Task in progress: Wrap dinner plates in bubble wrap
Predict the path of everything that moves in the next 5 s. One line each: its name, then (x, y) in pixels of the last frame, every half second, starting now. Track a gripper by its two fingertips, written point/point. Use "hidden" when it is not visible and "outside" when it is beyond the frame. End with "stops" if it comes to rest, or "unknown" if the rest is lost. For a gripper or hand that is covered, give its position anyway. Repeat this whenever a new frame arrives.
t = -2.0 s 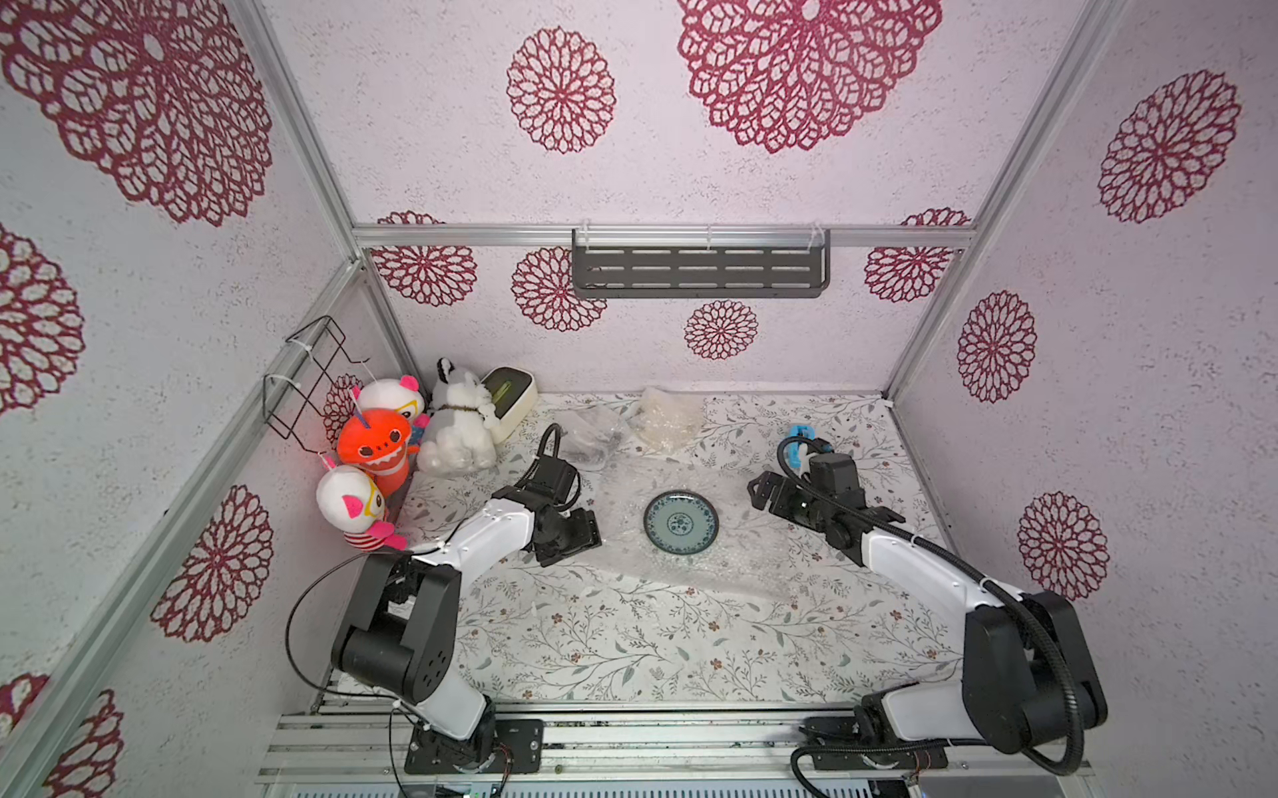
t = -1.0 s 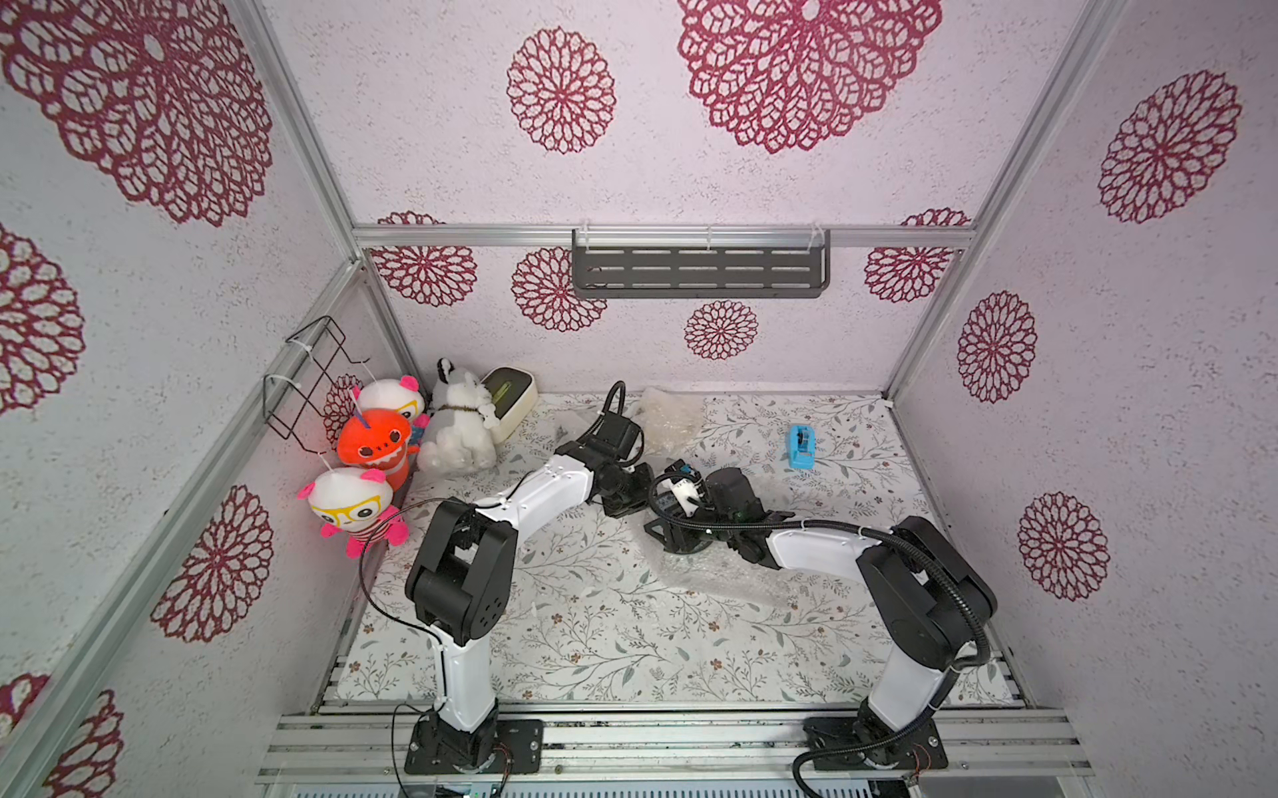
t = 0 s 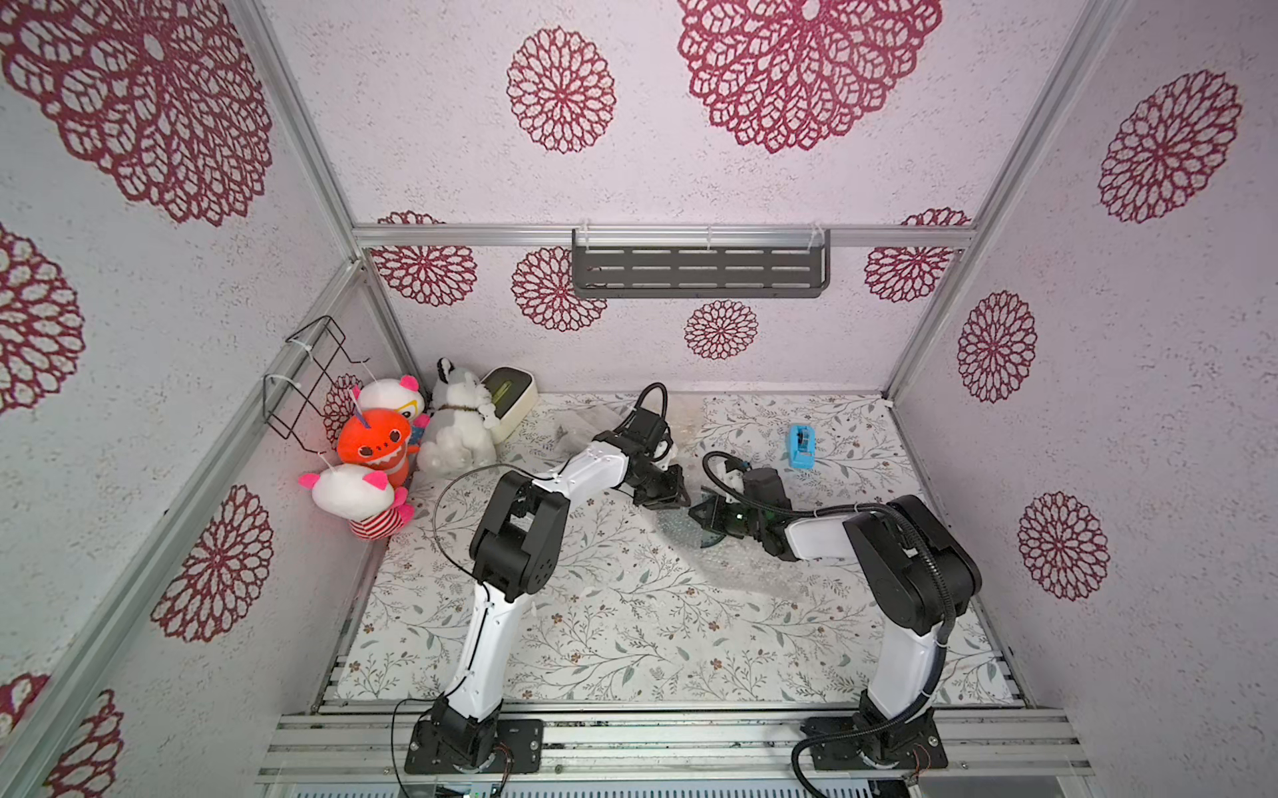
clear bubble wrap sheet: (717, 531) (718, 528) (719, 523) (715, 500) (711, 497) (711, 497) (712, 497) (716, 497) (715, 497) (718, 497) (706, 496)
robot's right gripper: (691, 512)/(692, 512) (716, 532)/(735, 514) (724, 598)/(728, 576) (711, 522)/(711, 521) (710, 514)/(710, 513) (711, 516)/(712, 515) (710, 514)/(711, 511) (783, 514)/(815, 508) (762, 508)/(773, 504) (791, 504)/(815, 507) (766, 508)/(782, 523)

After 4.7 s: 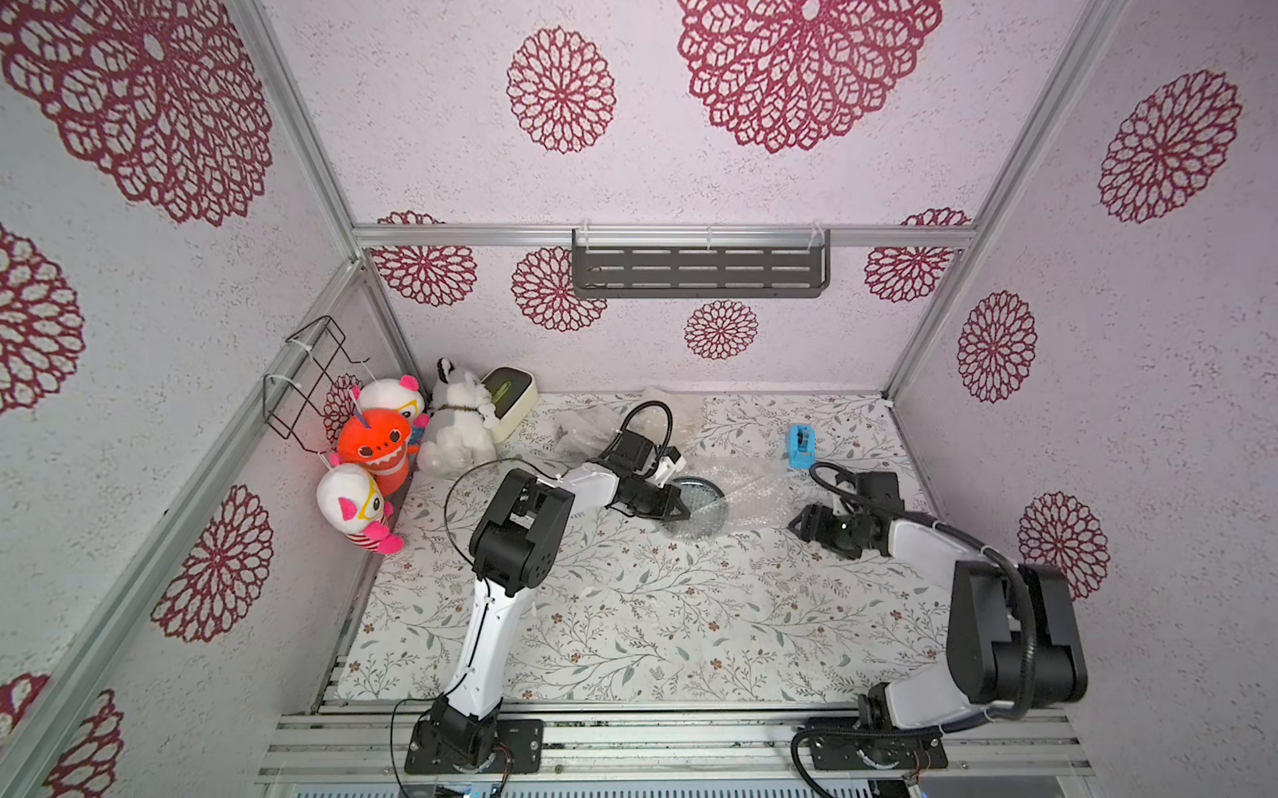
blue-green patterned plate: (693, 507) (687, 506) (682, 506) (676, 509) (673, 511) (673, 515) (671, 520) (664, 531) (659, 539) (656, 546) (655, 551)
clear bubble wrap sheet: (719, 497) (699, 496) (681, 496) (674, 500) (671, 503) (671, 507) (669, 513) (661, 522) (654, 530) (651, 538) (652, 543)
robot's left gripper: (687, 515)/(687, 515) (686, 515)/(686, 515) (682, 511)/(683, 511) (653, 511)/(669, 507) (664, 509)/(666, 508) (663, 513)/(664, 513) (658, 520)/(659, 520) (660, 533)/(663, 532) (631, 499)/(642, 492) (677, 521)/(682, 519) (658, 533)/(659, 533)
robot's right gripper: (789, 528)/(817, 540) (766, 492)/(767, 493) (677, 496)/(678, 496) (675, 520)/(676, 520) (660, 525)/(672, 523) (691, 471)/(706, 471) (675, 485)/(676, 484) (683, 518)/(683, 516) (680, 530)/(680, 528) (679, 529)/(679, 528) (679, 506)/(691, 481)

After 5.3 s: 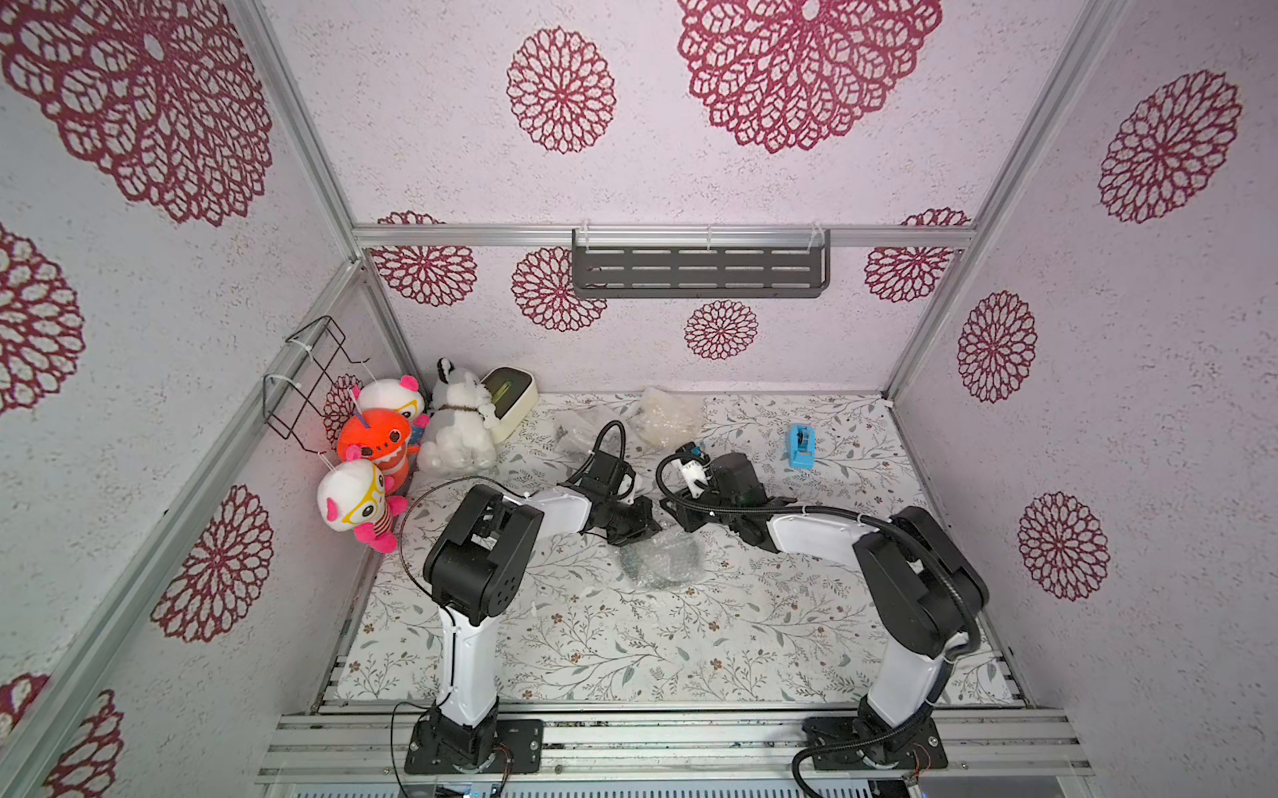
blue-green patterned plate: (659, 557) (654, 562) (651, 563) (651, 563) (651, 563) (647, 563) (647, 563) (651, 570) (665, 581) (672, 583) (664, 562)
clear bubble wrap sheet: (655, 549) (650, 552) (647, 553) (645, 549) (645, 549) (642, 547) (641, 547) (650, 564) (665, 579) (672, 581) (664, 560)
robot's left gripper: (659, 533)/(660, 532) (643, 529)/(654, 525) (673, 562)/(679, 561) (643, 575)/(657, 572) (633, 581)/(641, 579) (565, 520)/(598, 507) (593, 496)/(613, 493) (627, 498)/(628, 498) (677, 583)/(678, 584) (674, 588)/(676, 589) (680, 548)/(682, 550)
robot's right gripper: (660, 506)/(669, 501) (660, 542)/(666, 541) (661, 541)/(667, 540) (659, 542)/(664, 541) (659, 544)/(664, 543) (659, 545)/(663, 545) (659, 546)/(663, 545) (664, 550)/(667, 550) (674, 554)/(678, 555) (720, 541)/(728, 542) (682, 582)/(686, 582)

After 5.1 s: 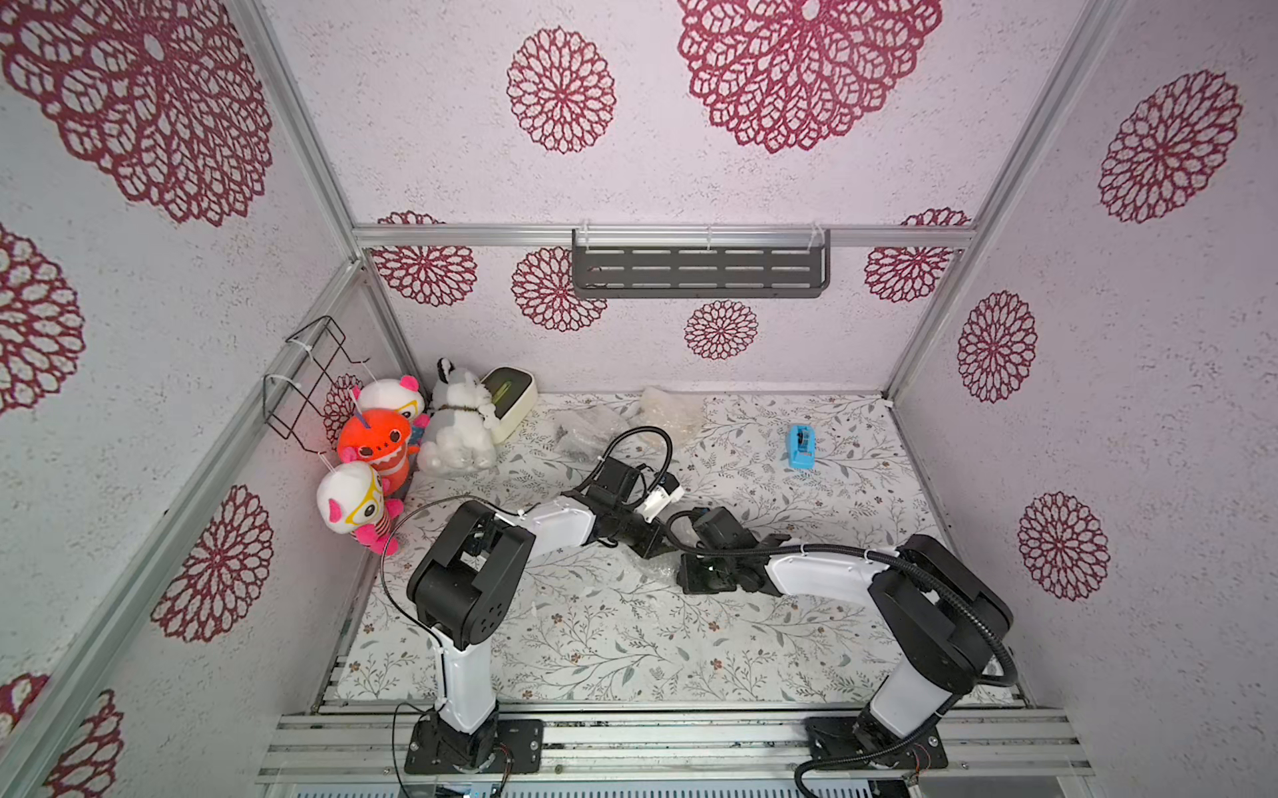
robot's left gripper: (678, 547)/(681, 549) (672, 560)/(673, 561) (665, 553)/(675, 562) (671, 529)/(679, 528) (659, 594)/(661, 594) (660, 592)/(661, 592) stops
robot's right gripper: (679, 578)/(683, 578) (694, 525)/(710, 533) (678, 547)/(679, 547) (679, 556)/(680, 557) (688, 559)/(692, 562) (670, 539)/(676, 542) (756, 475)/(783, 487) (811, 428)/(829, 433) (796, 442)/(810, 445) stops

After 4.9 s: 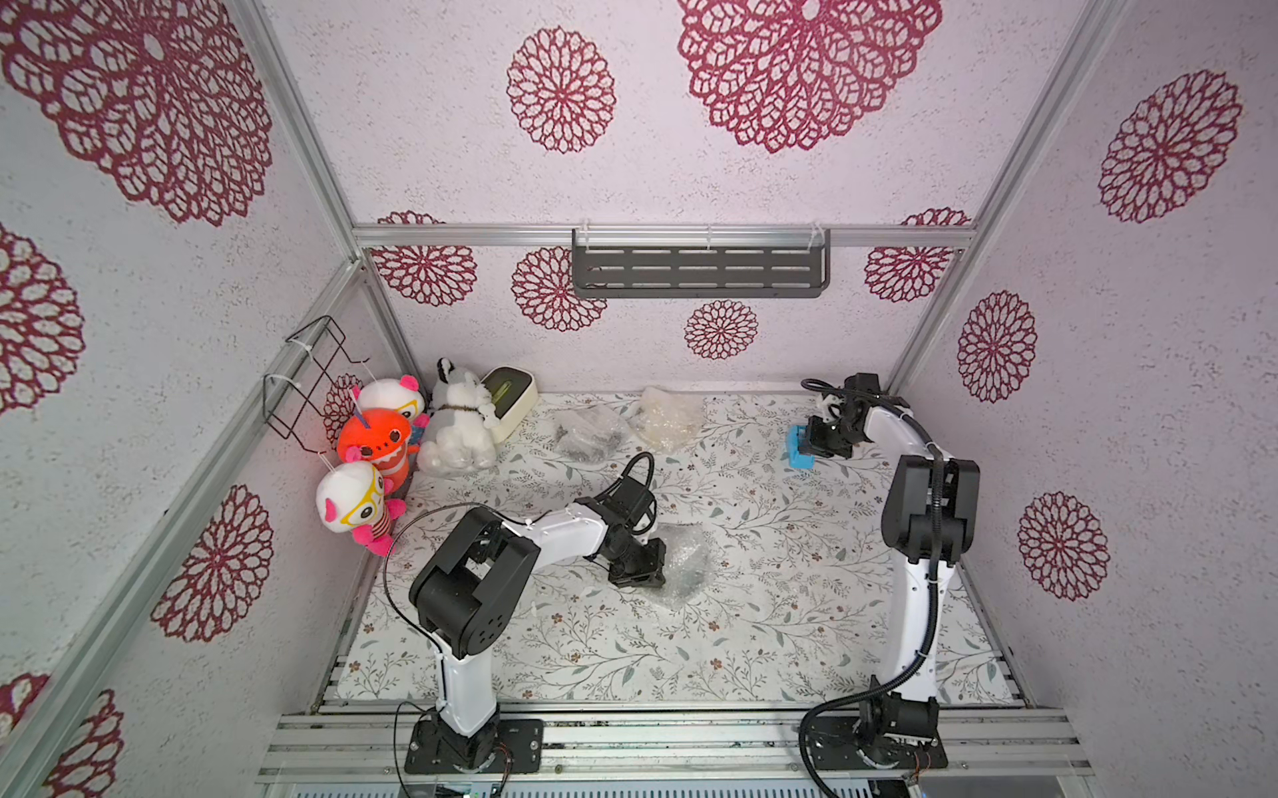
robot's right gripper: (801, 447)/(802, 447) (806, 444)/(807, 445) (810, 437)/(817, 440) (800, 444)/(808, 446) (810, 438)/(811, 438) (819, 427)/(820, 427) (738, 501)/(739, 501) (675, 571)/(676, 571) (679, 579)/(680, 578) (679, 581)/(687, 575) (699, 579)/(710, 572)

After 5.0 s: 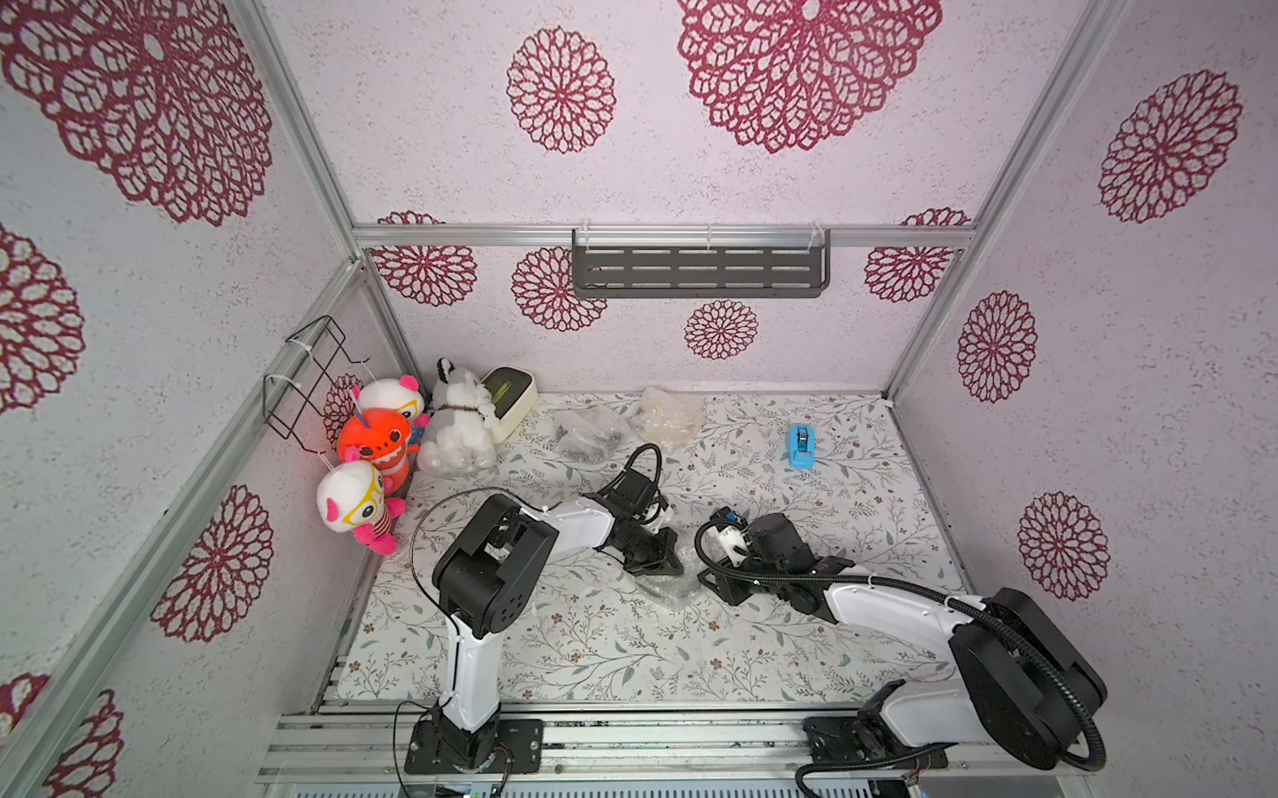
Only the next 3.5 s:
blue-green patterned plate: (669, 573) (667, 573) (641, 533) (633, 492) stops
clear bubble wrap sheet: (669, 573) (667, 573) (641, 533) (633, 492) stops
robot's left gripper: (681, 573)/(681, 573) (680, 573)/(680, 573) (644, 525)/(644, 525) (629, 486)/(630, 486) (631, 482)/(633, 481) (635, 480)/(641, 477) (590, 427)/(613, 423) (432, 531)/(479, 514)
robot's right gripper: (699, 579)/(710, 572) (688, 581)/(689, 581) (654, 531)/(655, 531) (665, 479)/(677, 478) (809, 467)/(860, 482) (834, 537)/(884, 546) (811, 512)/(858, 508) (821, 505)/(871, 509)

